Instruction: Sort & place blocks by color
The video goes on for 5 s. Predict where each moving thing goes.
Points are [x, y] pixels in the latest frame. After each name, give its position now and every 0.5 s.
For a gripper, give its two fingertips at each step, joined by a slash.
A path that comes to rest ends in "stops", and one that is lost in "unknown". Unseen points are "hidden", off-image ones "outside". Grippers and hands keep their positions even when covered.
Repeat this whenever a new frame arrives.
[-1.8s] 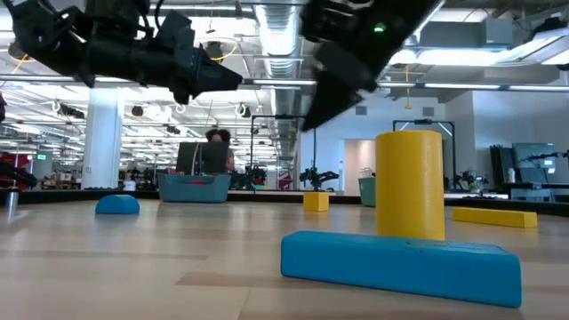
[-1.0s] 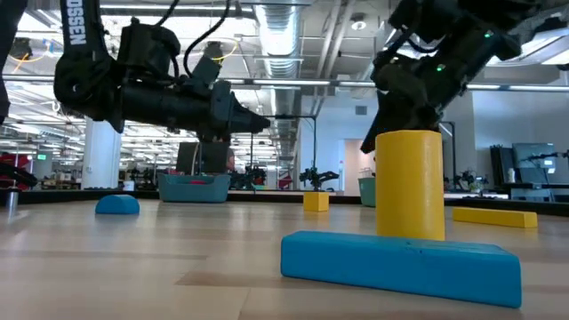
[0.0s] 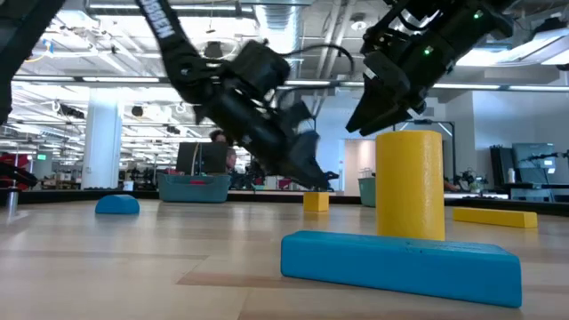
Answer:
yellow cube: [317, 202] [327, 180] [338, 158] [354, 133] [366, 151] [375, 171] hidden hidden hidden hidden hidden
robot's left gripper: [314, 188]/[329, 190] [317, 202]/[324, 205] [337, 170]/[342, 171] [354, 134]/[360, 132] [375, 160]/[383, 158] [363, 172]/[377, 172] [361, 148]/[377, 149] [272, 119]/[283, 115] [210, 115]/[207, 108] [200, 134]/[198, 124] [194, 154]/[198, 148]
robot's right gripper: [346, 130]/[361, 135] [373, 146]/[387, 143] [392, 137]/[410, 133] [430, 137]/[453, 130] [432, 137]/[455, 130] [436, 139]/[458, 130] [471, 176]/[495, 167] [475, 188]/[501, 185] [399, 162]/[426, 165] [425, 161]/[452, 166] [484, 221]/[505, 210]

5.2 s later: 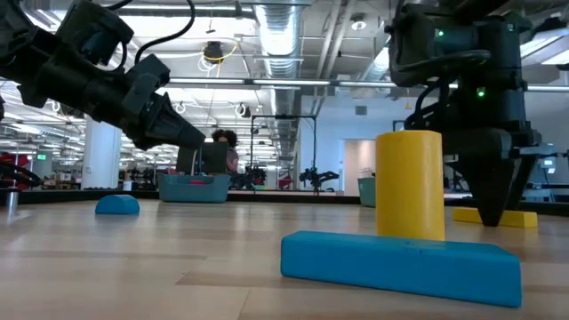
long yellow block: [494, 217] [487, 218] [421, 145] [373, 139] [352, 129] [348, 116] [341, 118] [326, 137] [326, 121] [351, 123] [368, 156]
robot's left gripper: [202, 147]/[205, 141] [213, 147]/[217, 142] [273, 152]/[279, 146] [318, 127]/[328, 114] [326, 124]/[335, 110] [327, 122]/[335, 110] [332, 112]/[335, 107] [319, 132]/[320, 132] [317, 120]/[318, 119] [343, 124]/[344, 123] [367, 153]/[370, 152]
robot's right gripper: [494, 241]/[513, 230] [484, 228]/[488, 226] [400, 174]/[404, 168] [371, 148]/[374, 140] [347, 135]/[351, 127] [345, 123]/[348, 114] [342, 123]/[345, 115] [346, 116]/[354, 106] [415, 128]/[430, 125] [421, 132]/[435, 132] [422, 133]/[435, 131]

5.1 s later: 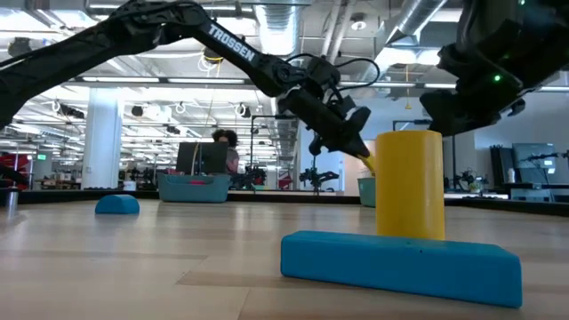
yellow cylinder: [410, 188] [410, 188] [410, 188] [410, 188] [410, 188] [410, 188] [401, 185] [368, 128] [330, 57] [307, 28] [288, 11]
robot's left gripper: [365, 155]/[369, 154] [356, 128]/[362, 127] [296, 45]/[296, 42] [245, 50]/[244, 46] [236, 27]/[234, 19] [233, 72]/[230, 59] [235, 86]/[235, 75] [264, 84]/[258, 65] [281, 64]/[275, 41] [290, 25]/outside [291, 7]/outside
robot's right gripper: [422, 138]/[436, 135] [421, 149]/[434, 146] [435, 116]/[440, 122] [418, 83]/[404, 121] [397, 115]/[375, 151] [361, 152]/[348, 172] [371, 163]/[363, 170] [343, 28]/[347, 39] [305, 19]/[314, 29] outside/[300, 13] outside

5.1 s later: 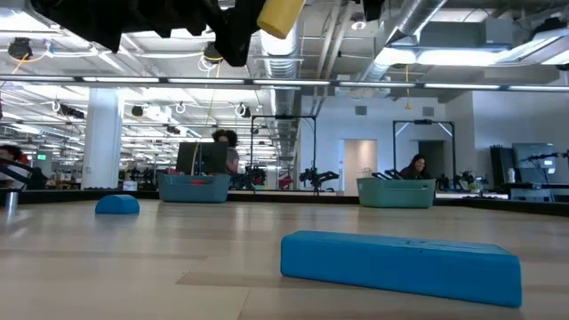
yellow cylinder: [284, 7] [278, 2] [308, 50] [355, 130] [387, 149] [383, 163] hidden hidden hidden hidden hidden
robot's left gripper: [292, 9]/outside outside [328, 24]/[322, 10] [362, 133]/[367, 130] [390, 153]/[396, 151] [383, 164]/[393, 162] [390, 156]/[400, 151] [375, 117]/[380, 112] [301, 61]/[302, 54] [264, 111]/[257, 109] [239, 166]/[238, 168]
robot's right gripper: outside outside outside [393, 18]/[407, 26] [445, 140]/[461, 141] [459, 133]/[473, 130] [449, 125]/[457, 127] [432, 121]/[438, 125] [401, 86]/[403, 96] [424, 101]/[422, 114] [404, 115]/[402, 123]

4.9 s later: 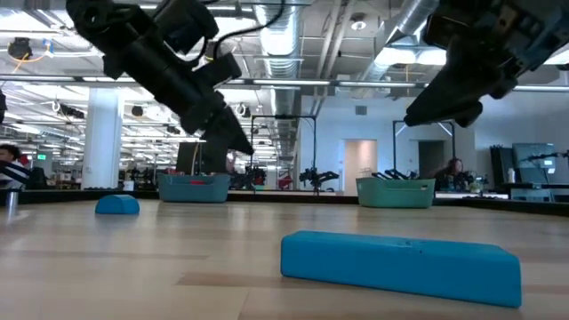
blue half-round block: [117, 204] [117, 204] [116, 190] [107, 204] hidden hidden hidden hidden hidden hidden hidden
long blue block: [400, 267] [400, 267] [400, 267] [400, 267] [400, 267] [400, 267] [400, 267] [400, 267] [400, 267] [400, 267] [375, 259]
robot's left gripper: [252, 151]/[253, 154] [132, 189]/[122, 189] [128, 204]/[103, 212] [120, 213]/[109, 215] [147, 161]/[141, 165] outside outside outside [227, 80]/[187, 62] [371, 225]/[350, 245] [347, 255]/[340, 266]
robot's right gripper: [407, 113]/[405, 122] [379, 103]/[380, 112] [355, 76]/[353, 90] [347, 78]/[346, 92] [352, 76]/[351, 90] [324, 103]/[326, 111] [316, 116]/[319, 125] [318, 114]/[321, 123] [343, 105]/[345, 116] [370, 126]/[373, 136] [392, 114]/[393, 126]

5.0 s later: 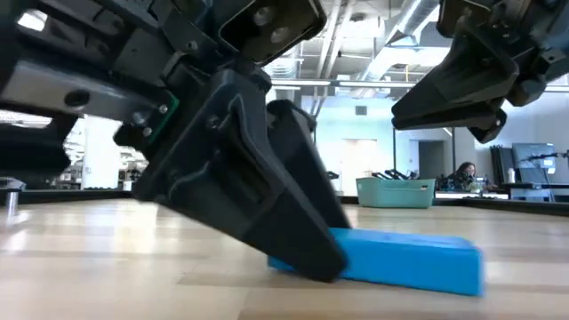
long blue block: [375, 259] [132, 78] hidden hidden hidden hidden hidden hidden hidden hidden hidden
robot's left gripper: [347, 255]/[340, 266] [122, 85]/[98, 77] outside outside outside [111, 106]/[92, 113] [242, 88]/[237, 71] [287, 114]/[292, 103] [294, 123]/[305, 122] [290, 141]/[302, 140] [292, 154]/[303, 153]
robot's right gripper: [392, 114]/[393, 126] [389, 121]/[391, 131] [363, 142]/[367, 150] [367, 142]/[370, 151] [419, 172]/[419, 179] outside/[565, 159] outside outside outside outside outside

